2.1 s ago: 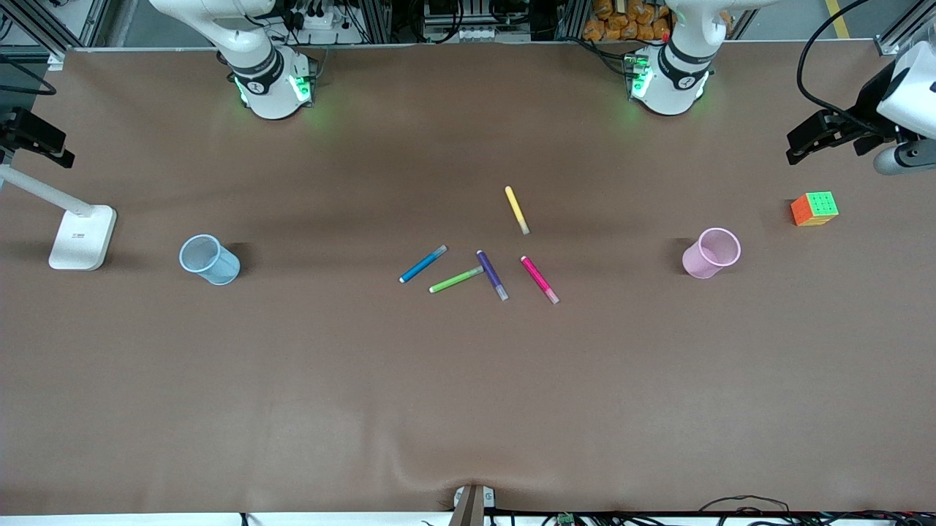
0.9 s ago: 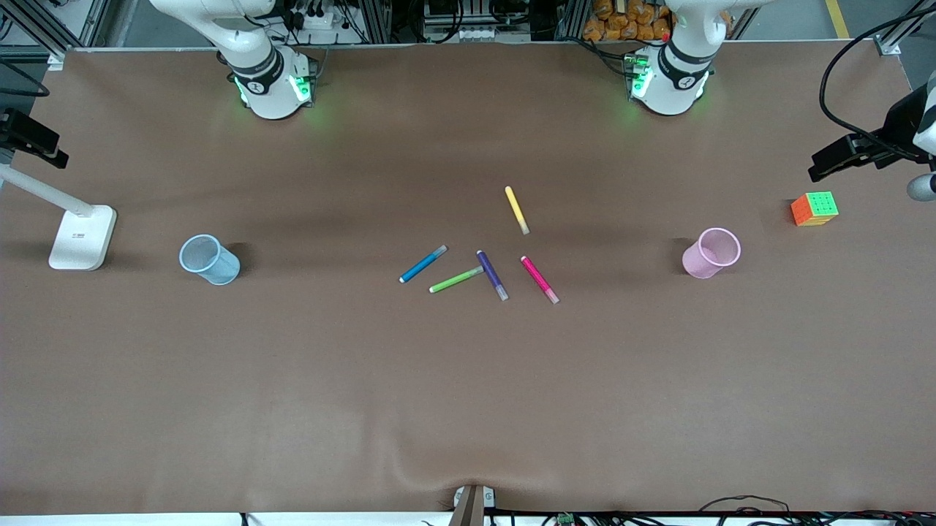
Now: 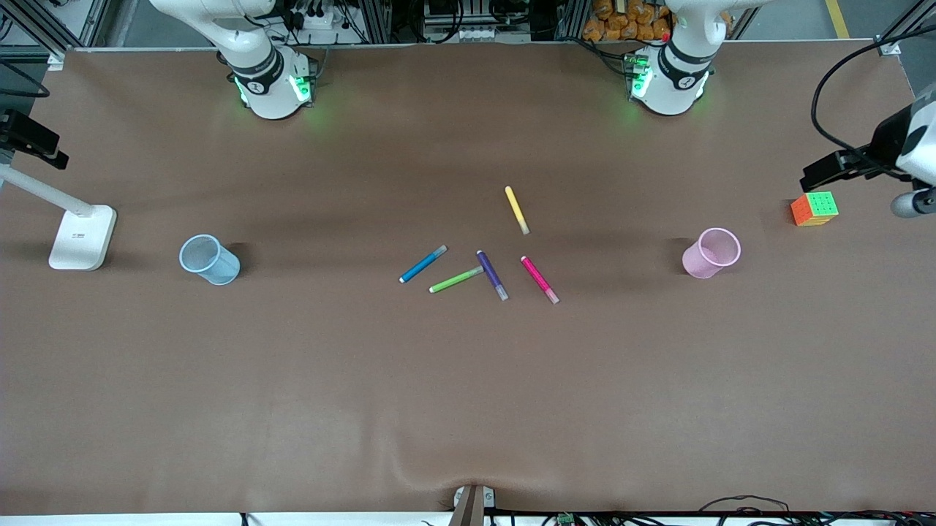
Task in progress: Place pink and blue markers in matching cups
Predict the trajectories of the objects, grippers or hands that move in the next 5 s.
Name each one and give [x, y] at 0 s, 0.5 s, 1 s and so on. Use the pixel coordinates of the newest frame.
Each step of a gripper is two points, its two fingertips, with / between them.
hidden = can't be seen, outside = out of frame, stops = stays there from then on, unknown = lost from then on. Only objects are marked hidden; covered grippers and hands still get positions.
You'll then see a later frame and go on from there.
robot's left gripper: [807, 188]/[865, 176] [786, 207]/[840, 196] [768, 216]/[821, 206] [767, 221]/[819, 212] [766, 225]/[818, 215] [762, 229]/[814, 220] [754, 232]/[805, 223] [739, 240]/[788, 232] [697, 252]/[738, 239] [639, 258]/[677, 242] [587, 279]/[619, 257]

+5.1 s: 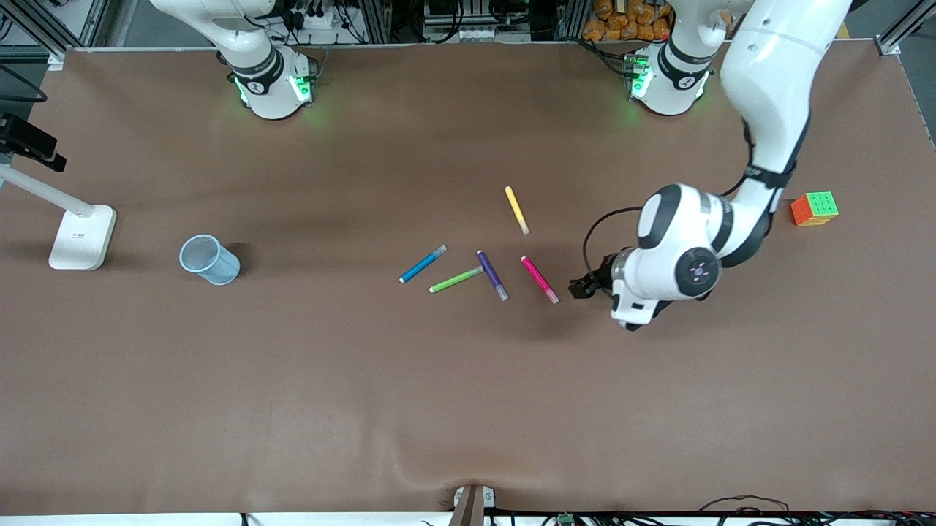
pink marker: [540, 279] [540, 279] [540, 279] [561, 281] [584, 282] [613, 282] [678, 275] [706, 270] [713, 268] [715, 264] [705, 264]
robot's left gripper: [574, 284]/[605, 262] [545, 298]/[571, 275] [535, 300]/[554, 281] [542, 294]/[547, 289] [553, 298]/[558, 293] [627, 296]/[633, 291] [697, 289]/[703, 283] [723, 285]/[729, 279] [730, 281]/[736, 275] [729, 278]/[736, 271] [720, 277]/[725, 270]
robot's right gripper: outside/[62, 167] outside/[62, 167] outside/[62, 166] outside/[62, 167] [24, 185]/[84, 189] [68, 221]/[122, 225] [132, 205]/[179, 224] [238, 194]/[273, 227] [313, 200]/[339, 236] [366, 199]/[388, 234] [413, 216]/[431, 248]

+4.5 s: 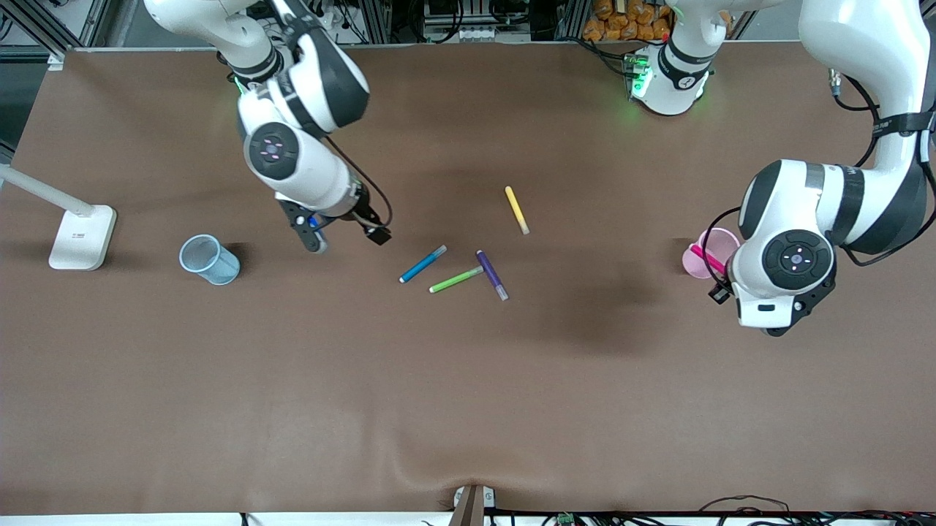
blue marker: [423, 264] [423, 264] [423, 264] [423, 264] [414, 261] [398, 256] hidden [218, 240] [187, 233] [192, 236] [201, 240]
robot's left gripper: [730, 278]/[736, 272] [720, 277]/[726, 270] [733, 279]/[739, 272] [750, 270]/[756, 264] [746, 262]/[751, 255] [740, 267]/[758, 238] [730, 267]/[764, 230] [745, 255]/[794, 227] [786, 227]/[843, 208] [809, 212]/[869, 193] [808, 203]/[870, 186]
robot's right gripper: [364, 199]/[387, 233] [412, 215]/[430, 247] [430, 229]/[445, 260] [434, 238]/[442, 253] [438, 245]/[441, 250] [415, 238]/[417, 243] [327, 218]/[332, 224] [245, 193]/[251, 198] [194, 189]/[201, 193] [202, 202]/[207, 206] [201, 212]/[206, 216]

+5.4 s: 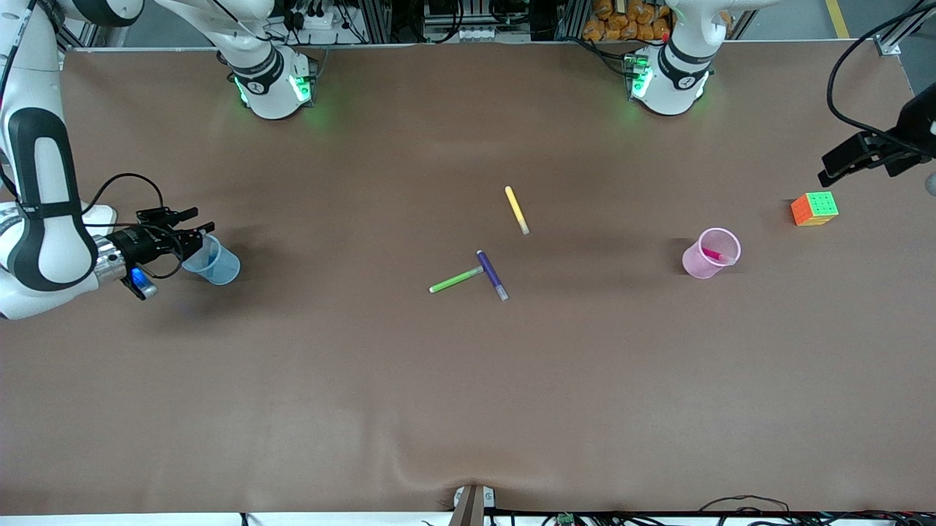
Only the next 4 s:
robot's left gripper: [827, 184]/[889, 173] [806, 178]/[867, 171] [810, 175]/[873, 168] [803, 169]/[867, 163] [803, 166]/[867, 160] [800, 163]/[864, 156] [797, 159]/[861, 153] [798, 155]/[862, 149] [802, 155]/[867, 148]
robot's right gripper: [198, 211]/[212, 223] [160, 203]/[191, 225] [125, 213]/[161, 231] [86, 205]/[130, 221] [55, 185]/[107, 198] [40, 180]/[95, 190] [44, 153]/[101, 157] [45, 155]/[108, 153] [21, 159]/[86, 152]

